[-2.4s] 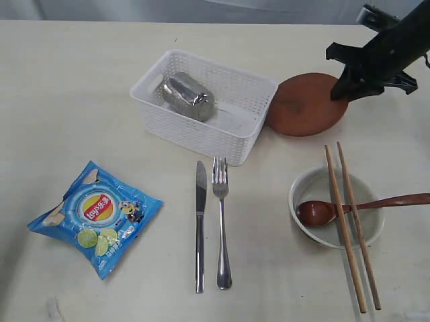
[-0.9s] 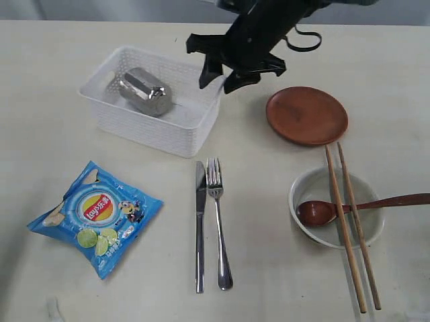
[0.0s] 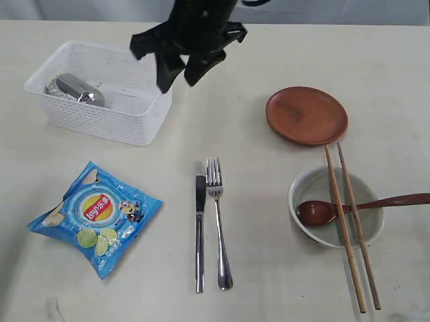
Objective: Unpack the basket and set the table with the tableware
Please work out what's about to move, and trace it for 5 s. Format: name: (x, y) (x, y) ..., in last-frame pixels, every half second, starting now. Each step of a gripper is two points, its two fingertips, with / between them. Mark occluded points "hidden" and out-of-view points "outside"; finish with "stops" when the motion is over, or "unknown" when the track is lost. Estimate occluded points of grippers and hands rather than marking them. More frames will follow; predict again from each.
brown round plate: (307, 115) (307, 115) (307, 115) (307, 115) (307, 115) (307, 115) (307, 115) (307, 115) (307, 115) (305, 115) (298, 113)
stainless steel cup: (76, 93) hidden hidden hidden hidden (99, 83) stops
blue chip bag: (97, 217) (100, 215) (103, 210) (103, 188) (140, 148) (290, 66) (304, 108) (307, 110) (308, 111) (304, 109) (297, 107)
robot's right gripper: (156, 90)/(184, 84) (62, 230)/(106, 197) (90, 228)/(116, 204) (101, 214)/(102, 214) (134, 146)/(134, 146) (303, 64)/(303, 63) (305, 105)/(305, 105) (296, 106)/(323, 97) (383, 112)/(383, 112) (354, 138)/(354, 138) (334, 136)/(334, 136)

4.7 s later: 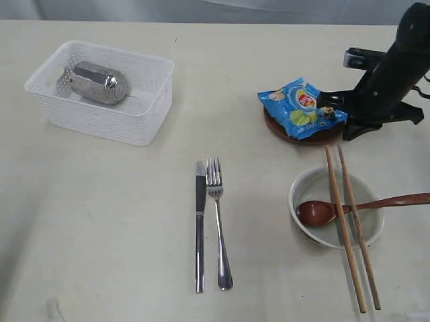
brown round plate: (304, 115) (298, 113) stops
blue chip bag: (302, 109) (296, 107) stops
robot's right gripper: (343, 138)/(343, 138) (335, 135)/(335, 135) (273, 53)/(301, 55) outside outside outside outside outside outside outside outside

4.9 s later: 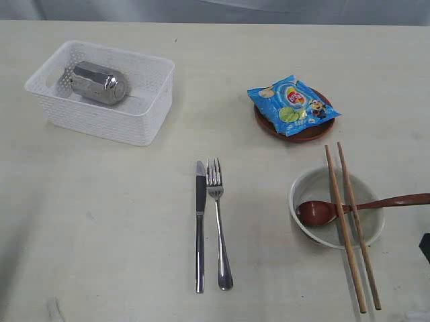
white plastic basket: (101, 93) (101, 93) (101, 93) (101, 93) (101, 93) (102, 93) (102, 93) (102, 93) (113, 91) (117, 89) (127, 92)
stainless steel cup: (99, 83) (99, 83) (99, 83) (99, 83) (99, 83) (99, 83) (99, 83) (102, 84) (130, 87) (155, 89) (164, 93)
robot's left gripper: outside outside outside outside (95, 71)/(126, 63) (68, 71)/(99, 75) (75, 63)/(105, 67) (86, 77)/(115, 76) (111, 94)/(138, 90) (144, 73)/(166, 68) (156, 91)/(177, 85)

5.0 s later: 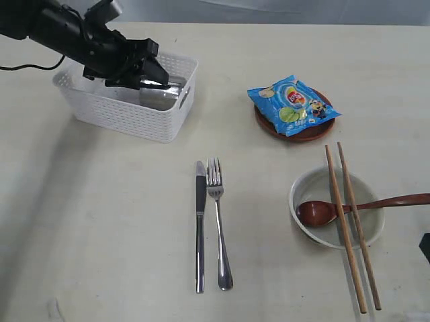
white plastic basket: (127, 92) (133, 92) (133, 91) (134, 89) (133, 89) (101, 80) (76, 72) stops
stainless steel cup: (164, 93) (167, 90) (154, 63) (150, 39) (204, 85) (172, 97) (161, 91) (197, 97) (205, 105) (206, 111) (204, 116)
robot's left gripper: (156, 91)/(177, 85) (177, 79)/(178, 79) (149, 54)/(150, 54) (169, 14)/(171, 14) (235, 90)/(236, 91) (191, 103)/(192, 104) (173, 95)/(175, 96) (216, 103)/(218, 104) (227, 107)/(228, 108) (227, 114)/(228, 115) (223, 116)/(224, 116)

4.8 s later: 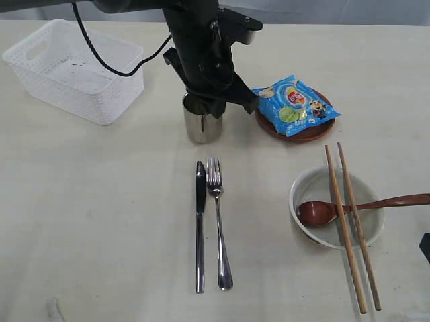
robot's left gripper: (224, 116)/(225, 117) (223, 112)/(227, 115) (211, 100)/(231, 113) (228, 14)/(229, 14) outside (78, 45)/(79, 45) outside outside outside outside outside

